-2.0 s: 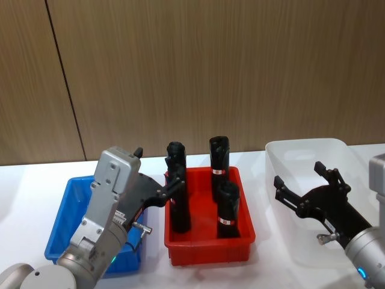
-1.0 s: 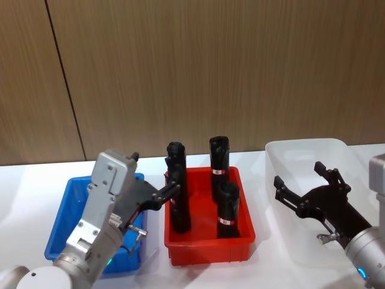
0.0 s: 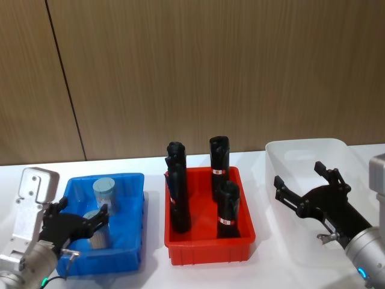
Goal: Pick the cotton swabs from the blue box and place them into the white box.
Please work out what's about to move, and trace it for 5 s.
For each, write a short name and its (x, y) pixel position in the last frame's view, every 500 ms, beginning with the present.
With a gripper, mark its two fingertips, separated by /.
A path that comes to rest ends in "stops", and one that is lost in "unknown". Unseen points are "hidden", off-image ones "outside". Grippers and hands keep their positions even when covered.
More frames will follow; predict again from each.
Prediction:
cotton swab jar with blue lid: (97, 231) (97, 231) (97, 231) (97, 231) (97, 231) (98, 230) (98, 227) (97, 211) (107, 194) (125, 192) (151, 200)
robot's left gripper: (65, 204)/(103, 211) (60, 212)/(97, 218) (67, 217)/(101, 223) (74, 218)/(107, 226) (79, 217)/(111, 225) (86, 218)/(112, 225) (88, 217)/(109, 222) (87, 198)/(108, 205) (98, 179)/(118, 188) (120, 176)/(138, 189) (148, 181)/(162, 198)

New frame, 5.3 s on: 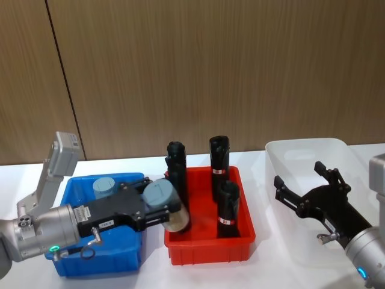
cotton swab jar with blue lid: (166, 205) (181, 210) (184, 211) stops
robot's left gripper: (166, 185)/(178, 204) (184, 190)/(193, 212) stops
robot's right gripper: (277, 178)/(315, 164) (277, 178)/(315, 164) (276, 178)/(315, 164) (274, 180)/(312, 164) (267, 192)/(300, 170) (256, 210)/(282, 181) (241, 224)/(263, 191) (225, 228)/(245, 193) (211, 227)/(231, 191) (200, 231)/(218, 194) (192, 234)/(210, 197)

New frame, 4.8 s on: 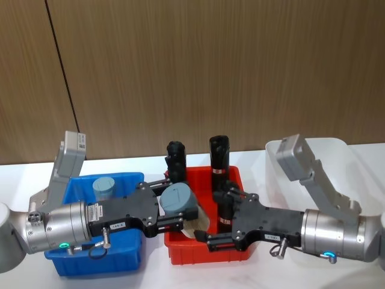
cotton swab jar with blue lid: (185, 210) (185, 210) (185, 210) (185, 210) (185, 210) (184, 210) (182, 208) (196, 201) (231, 184) (273, 165) (304, 157)
robot's right gripper: (195, 234)/(212, 196) (188, 234)/(205, 197) (184, 235)/(201, 198) (182, 235)/(199, 198) (179, 232)/(192, 202) (177, 230)/(188, 205) (175, 229)/(187, 205) (186, 222)/(198, 198) (223, 201)/(237, 182) (264, 178)/(281, 164) (297, 164)/(316, 153)

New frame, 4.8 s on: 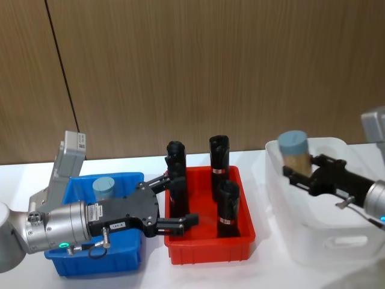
cotton swab jar with blue lid: (295, 155) (316, 159) (332, 170) (330, 208) stops
robot's left gripper: (184, 183)/(196, 218) (184, 183)/(196, 218) (184, 183)/(196, 218) (184, 183)/(196, 218) (184, 181)/(201, 213) (182, 176)/(204, 206) (176, 172)/(203, 199) (169, 166)/(199, 191) (158, 161)/(192, 183) (144, 155)/(182, 174) (139, 154)/(178, 172)
robot's right gripper: (286, 167)/(304, 155) (314, 165)/(334, 157) (320, 173)/(341, 166) (313, 178)/(342, 167) (303, 180)/(333, 168) (287, 183)/(320, 169) (278, 181)/(314, 166) (277, 178)/(316, 164) stops

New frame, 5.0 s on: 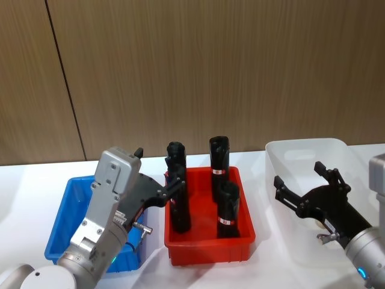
black garbage bag roll: (228, 211) (228, 211) (228, 211) (228, 211) (228, 211) (228, 211) (228, 211) (227, 211) (226, 211) (226, 200) (241, 164)
robot's right gripper: (277, 178)/(315, 164) (274, 179)/(312, 165) (262, 190)/(297, 173) (249, 200)/(281, 181) (240, 203)/(270, 183) (229, 205)/(256, 185) (217, 206)/(244, 185) (209, 203)/(233, 184) (212, 197)/(224, 187) (213, 182)/(223, 174) (227, 141)/(238, 134)

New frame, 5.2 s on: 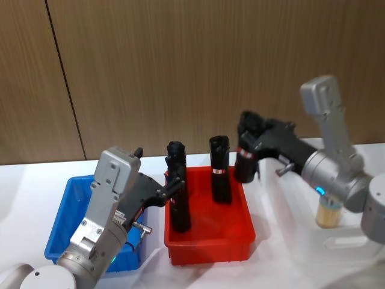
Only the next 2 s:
black garbage bag roll: (248, 147) (286, 120) (307, 125) (311, 142) (312, 158)
robot's right gripper: (241, 124)/(253, 117) (279, 98)/(291, 92) (300, 102)/(312, 96) (303, 121)/(315, 116) (301, 133)/(318, 126)

